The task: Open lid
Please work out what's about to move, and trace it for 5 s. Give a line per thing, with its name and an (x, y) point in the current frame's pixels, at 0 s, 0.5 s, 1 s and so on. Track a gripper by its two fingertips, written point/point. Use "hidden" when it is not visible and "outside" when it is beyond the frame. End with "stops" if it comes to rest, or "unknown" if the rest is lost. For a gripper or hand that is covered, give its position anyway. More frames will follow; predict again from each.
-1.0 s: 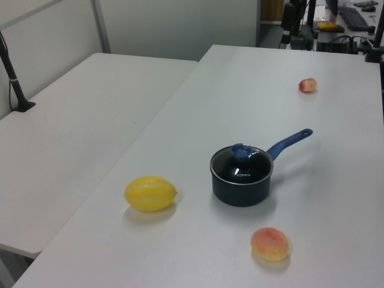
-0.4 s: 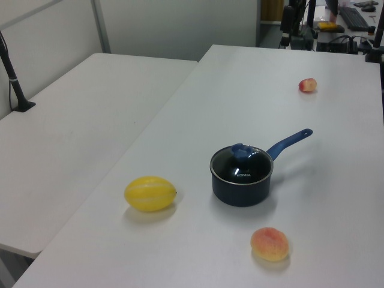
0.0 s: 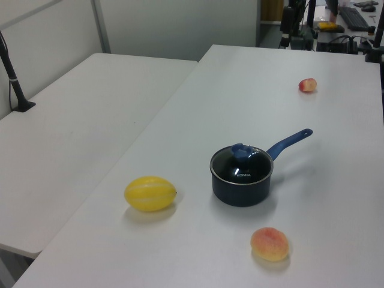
glass pot lid with blue knob: (242, 164) (242, 164) (242, 164) (242, 164) (242, 164) (242, 164) (242, 164) (242, 163) (242, 163) (240, 149) (263, 110)
gripper: (292, 37)/(284, 46) (290, 47)/(279, 57) (277, 71)/(263, 82) (261, 101)/(247, 113) (252, 123)/(239, 136) (248, 135)/(235, 151) (246, 145)/(235, 161) (244, 151)/(237, 162) (244, 151)/(237, 162) (243, 136)/(236, 147) (266, 94)/(259, 104)

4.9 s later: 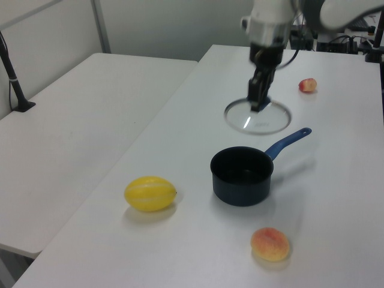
glass pot lid with blue knob: (258, 116) (295, 69) (318, 60) (328, 84) (319, 113) (311, 126) (309, 132) stops
gripper: (261, 101)/(254, 111) (296, 56)/(294, 63) (318, 49)/(319, 55) (325, 74)/(328, 81) (318, 102)/(320, 111) (310, 115)/(312, 124) (308, 120)/(311, 130) (310, 109)/(315, 123) (308, 69)/(309, 81) (312, 38)/(306, 48) (306, 37)/(298, 48)

